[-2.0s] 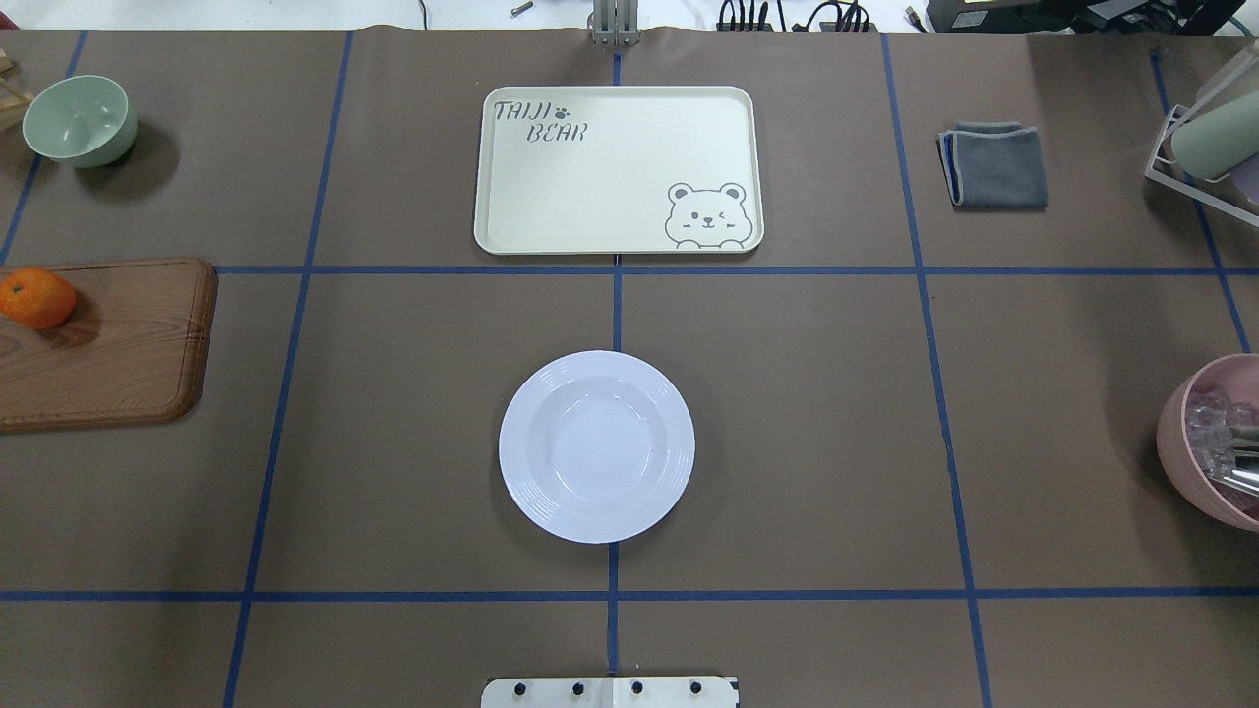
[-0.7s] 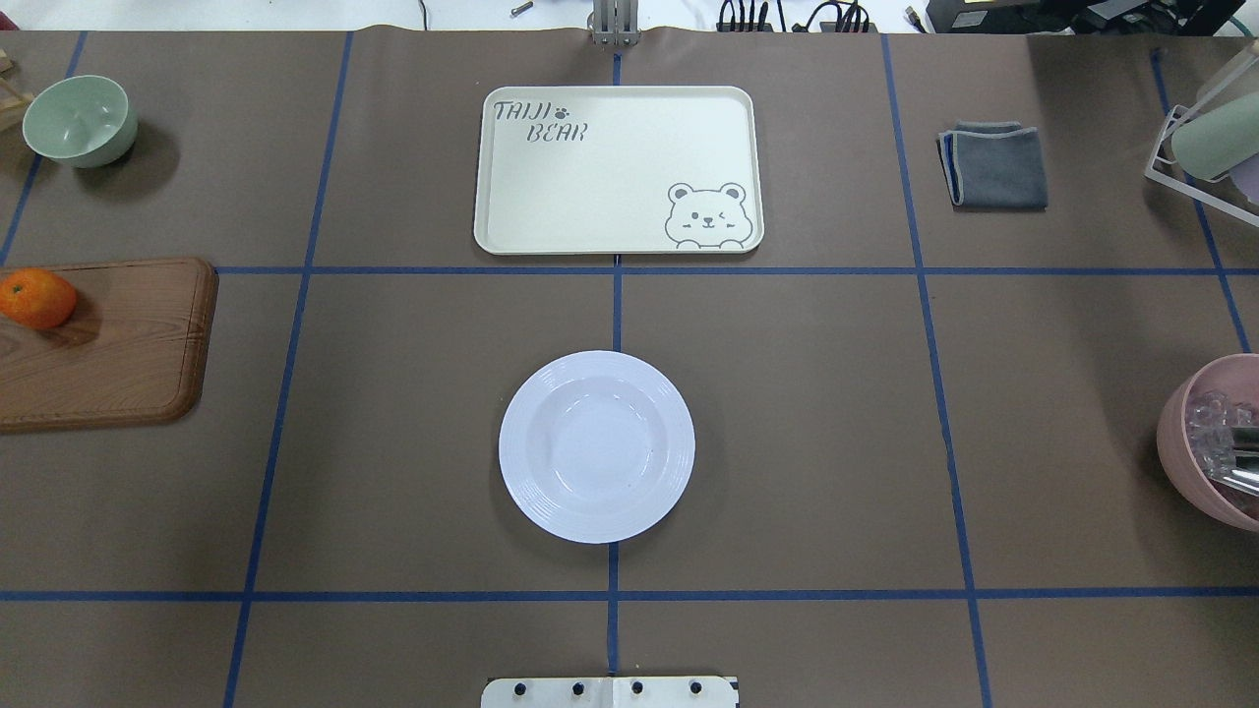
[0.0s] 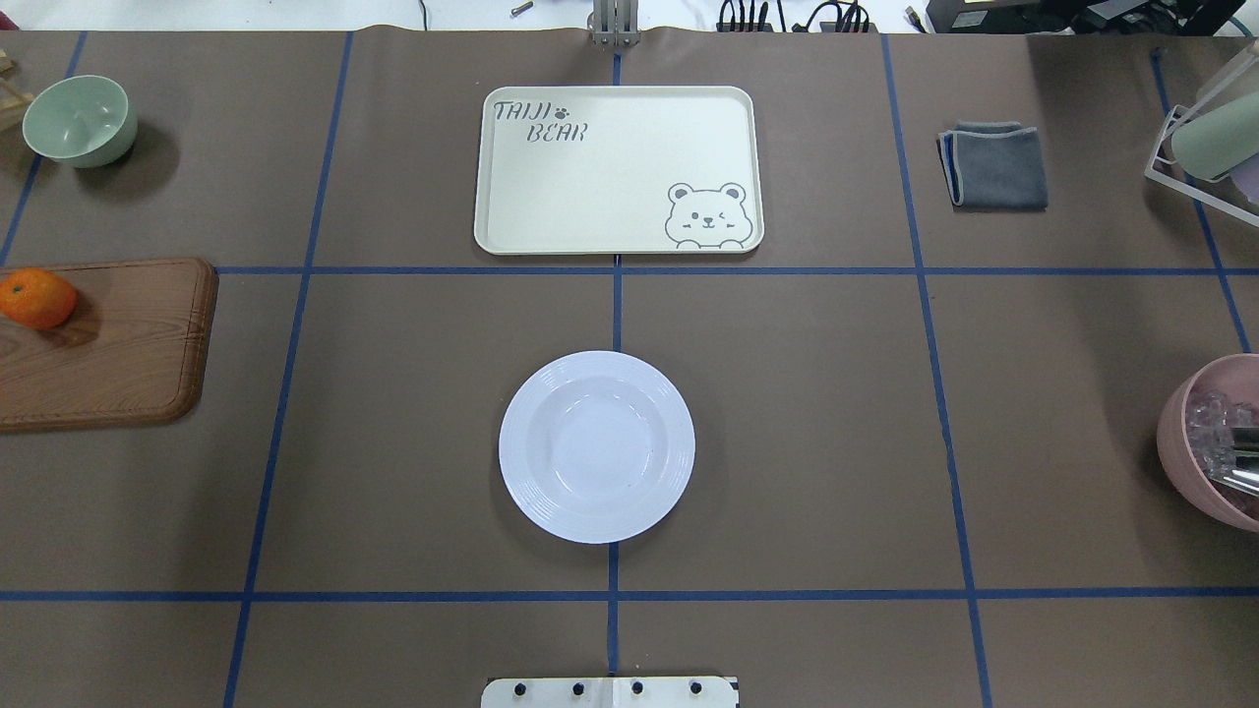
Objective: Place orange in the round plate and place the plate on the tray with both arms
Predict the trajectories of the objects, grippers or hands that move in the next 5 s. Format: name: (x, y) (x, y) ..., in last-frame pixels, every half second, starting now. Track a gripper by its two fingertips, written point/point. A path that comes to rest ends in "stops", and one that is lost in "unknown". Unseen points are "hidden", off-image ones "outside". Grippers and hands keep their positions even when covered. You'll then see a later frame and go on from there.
orange: (35, 299) (35, 299) (35, 299) (35, 299) (36, 299) (38, 299) (56, 291) (118, 255) (257, 251) (463, 330) (582, 408)
robot's left gripper: outside outside outside/(21, 278) (29, 294)/(89, 309) (52, 306)/(111, 322) (61, 306)/(117, 321) (81, 306)/(124, 318) (114, 260)/(161, 269) (248, 252)/(306, 251) (444, 335)/(503, 326) (560, 411)/(617, 400)
robot's right gripper: outside outside (1150, 198)/(1229, 188) (1136, 208)/(1213, 198) (1138, 212)/(1216, 203) (1139, 213)/(1217, 204) (1139, 213)/(1216, 204) (1137, 212)/(1214, 205) (1098, 202)/(1170, 213) (1063, 205)/(1131, 222) (1059, 206)/(1127, 223)

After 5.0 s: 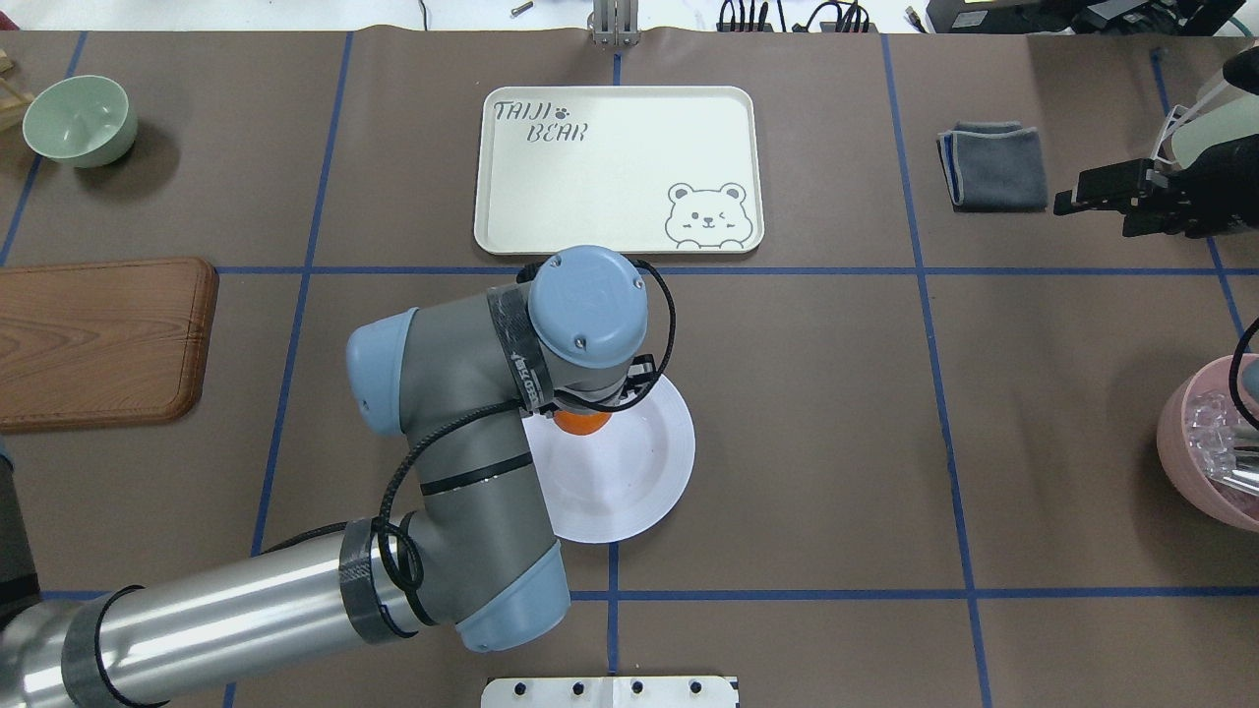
orange: (580, 405) (604, 439) stops
robot's left gripper: (557, 407)/(614, 396) (585, 442)/(640, 433) (583, 442)/(645, 433) (514, 409)/(590, 410) (333, 294)/(409, 305) (71, 216)/(143, 243) outside outside outside stops
robot's right gripper: (1059, 206)/(1127, 223) (1057, 207)/(1125, 224) (1052, 208)/(1119, 225) (1022, 204)/(1081, 231) (937, 209)/(989, 253) (812, 258)/(858, 308) (726, 361)/(768, 408) (677, 470)/(715, 512) (660, 484)/(690, 519) (647, 486)/(669, 510) (637, 479)/(655, 499)

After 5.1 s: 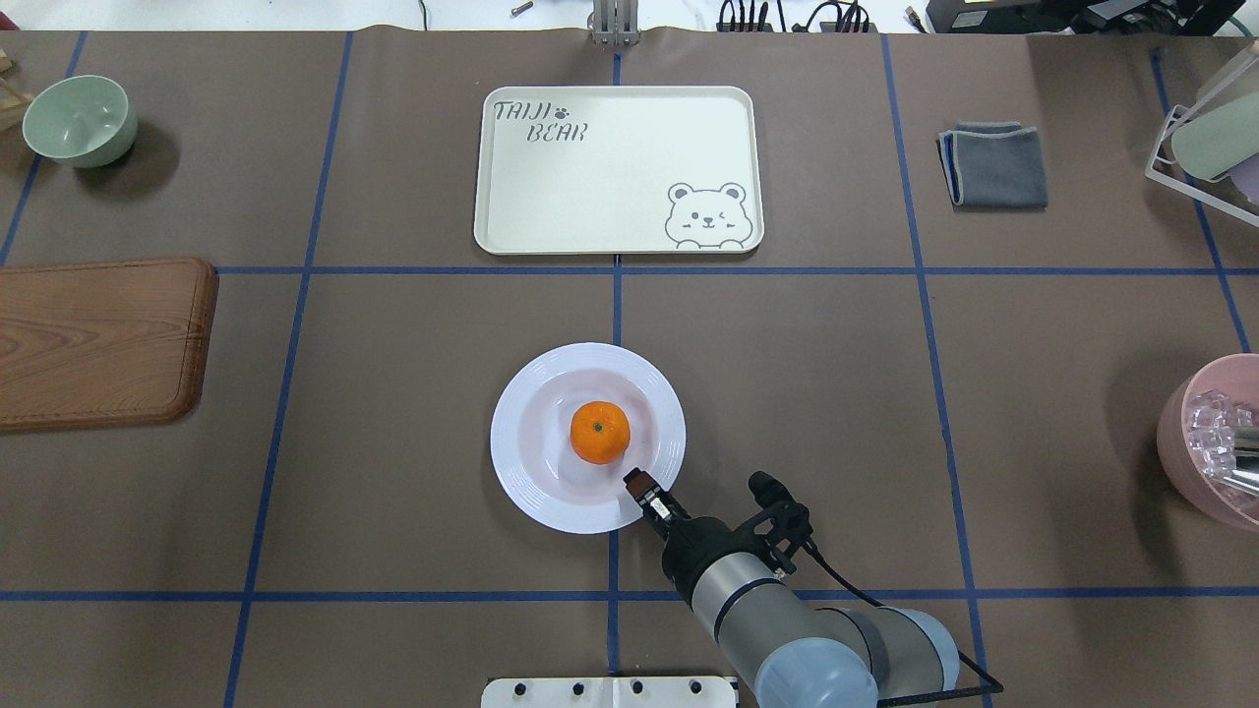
orange: (600, 433) (598, 423) (598, 402) (589, 350) (580, 216) (592, 132) (601, 108) (605, 114) (607, 120) stops
white round plate: (588, 439) (587, 430) (588, 410) (586, 365) (586, 241) (592, 153) (598, 125) (600, 130) (599, 136) stops
robot's right gripper: (637, 477)/(654, 496) (647, 471)/(656, 480) (647, 437)/(652, 444) (650, 386)/(651, 389) (649, 280)/(650, 283) (645, 182)/(646, 185) (636, 151)/(637, 155) (637, 158)/(638, 163) (613, 188)/(628, 222) (615, 210)/(665, 252) (736, 189)/(807, 203)

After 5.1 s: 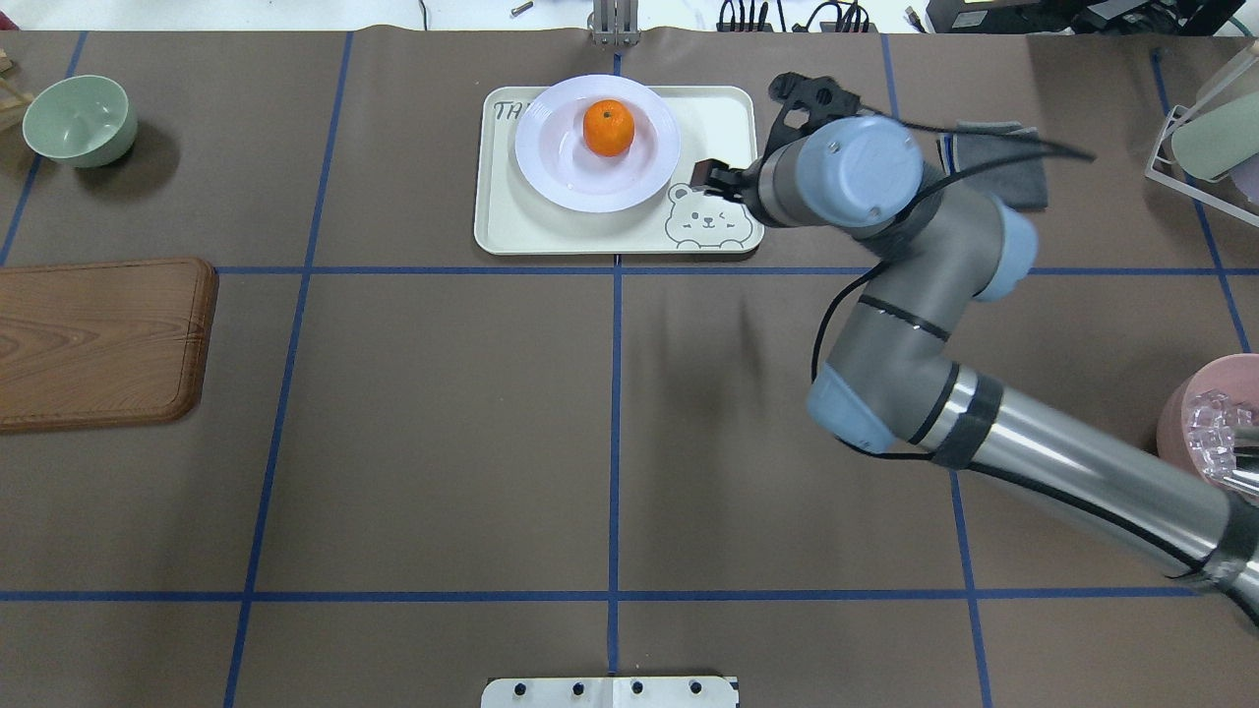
robot's right gripper: (784, 182)/(859, 186) (1089, 130)/(1171, 105) outside outside outside outside outside outside outside outside outside

